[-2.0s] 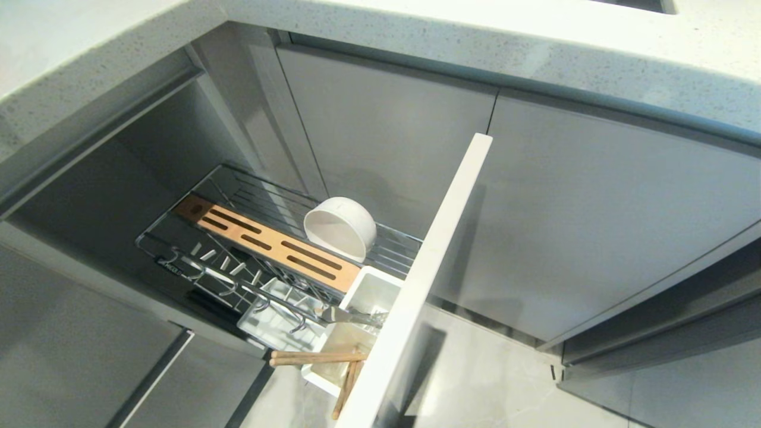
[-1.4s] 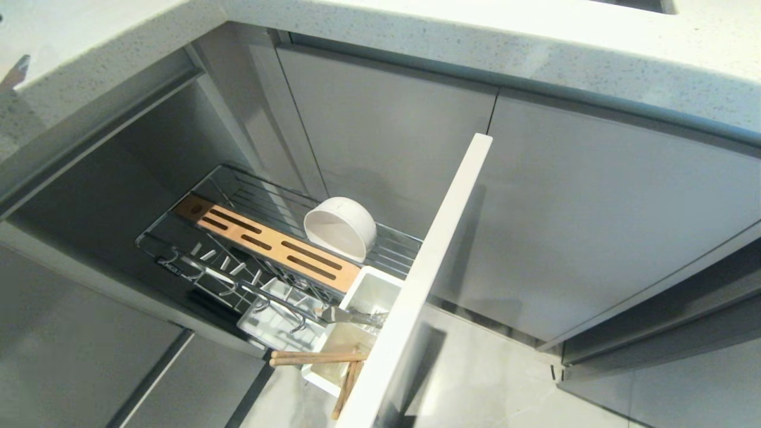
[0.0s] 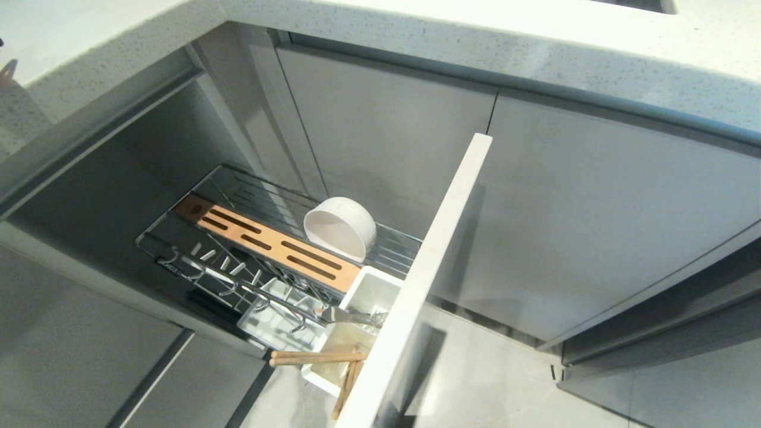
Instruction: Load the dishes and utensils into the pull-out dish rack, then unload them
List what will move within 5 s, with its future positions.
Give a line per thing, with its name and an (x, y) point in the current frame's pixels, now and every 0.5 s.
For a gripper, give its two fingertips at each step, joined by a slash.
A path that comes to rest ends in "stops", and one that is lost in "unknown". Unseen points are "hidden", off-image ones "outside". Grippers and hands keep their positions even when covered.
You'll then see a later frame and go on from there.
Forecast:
pink plate: hidden hidden hidden hidden hidden hidden (38, 19) (135, 79) (209, 135) (216, 176) (223, 217)
robot's left gripper: outside outside outside outside outside outside outside outside outside (197, 110)/(197, 108) (187, 157)/(187, 156)

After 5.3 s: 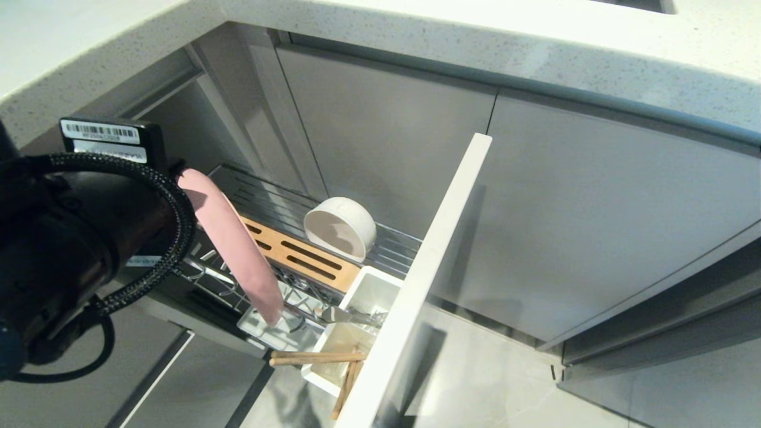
pink plate: (227, 245) (232, 234) (239, 238) (247, 244) (251, 250) (253, 256) (256, 262) stops
robot's left gripper: (178, 158)/(178, 157) (178, 148)/(178, 147) (184, 159)/(183, 158) (192, 174)/(191, 172) (203, 188)/(203, 187) (207, 211)/(207, 210) (207, 212)/(207, 209) (204, 249)/(203, 197) (169, 244)/(164, 184) (112, 199)/(113, 197) outside

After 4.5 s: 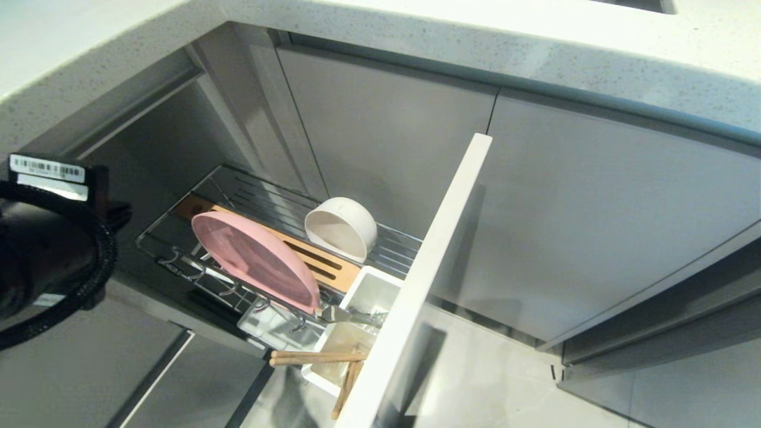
robot's left gripper: (116, 203)/(117, 201) outside outside outside outside outside stops

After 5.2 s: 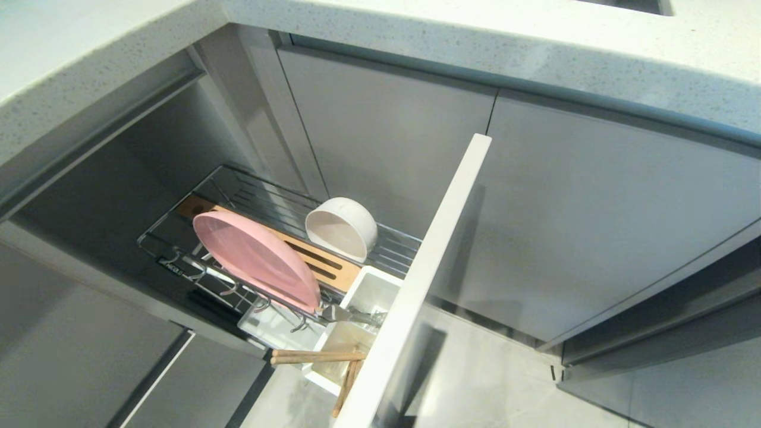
robot's left gripper: outside outside outside outside outside (160, 135)/(161, 133) (217, 235)/(268, 199) (238, 264)/(305, 224) (252, 264)/(316, 222) (247, 263)/(314, 220) (254, 249)/(293, 224)

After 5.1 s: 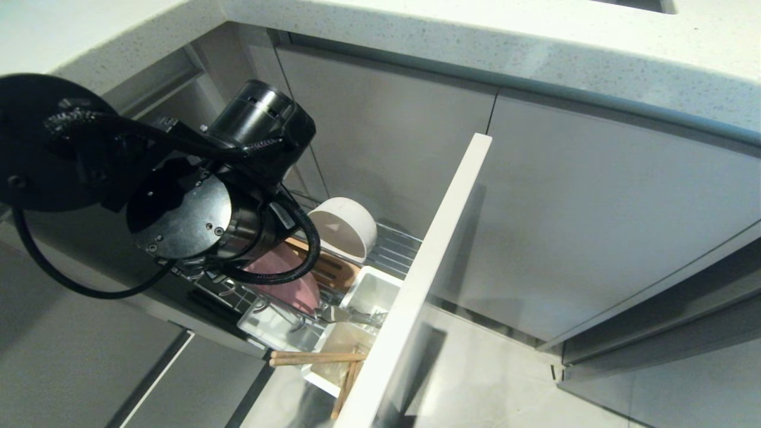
pink plate: (259, 259) (256, 255) (250, 241) (242, 220) (178, 145) (93, 55) hidden hidden hidden hidden hidden
robot's left gripper: (258, 246)/(289, 226) (266, 237)/(277, 229) (252, 216)/(263, 208) (232, 182)/(242, 172) (146, 75)/(153, 58) outside outside outside outside outside outside

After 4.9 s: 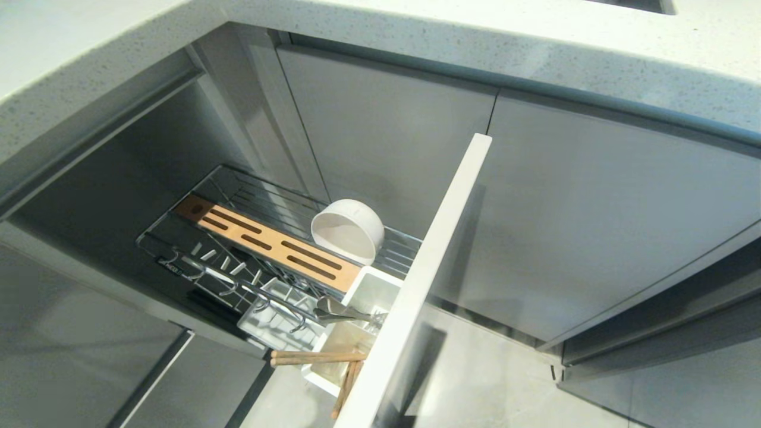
robot's left gripper: outside outside outside outside outside outside outside outside outside (213, 73)/(213, 71) (303, 175)/(304, 174)

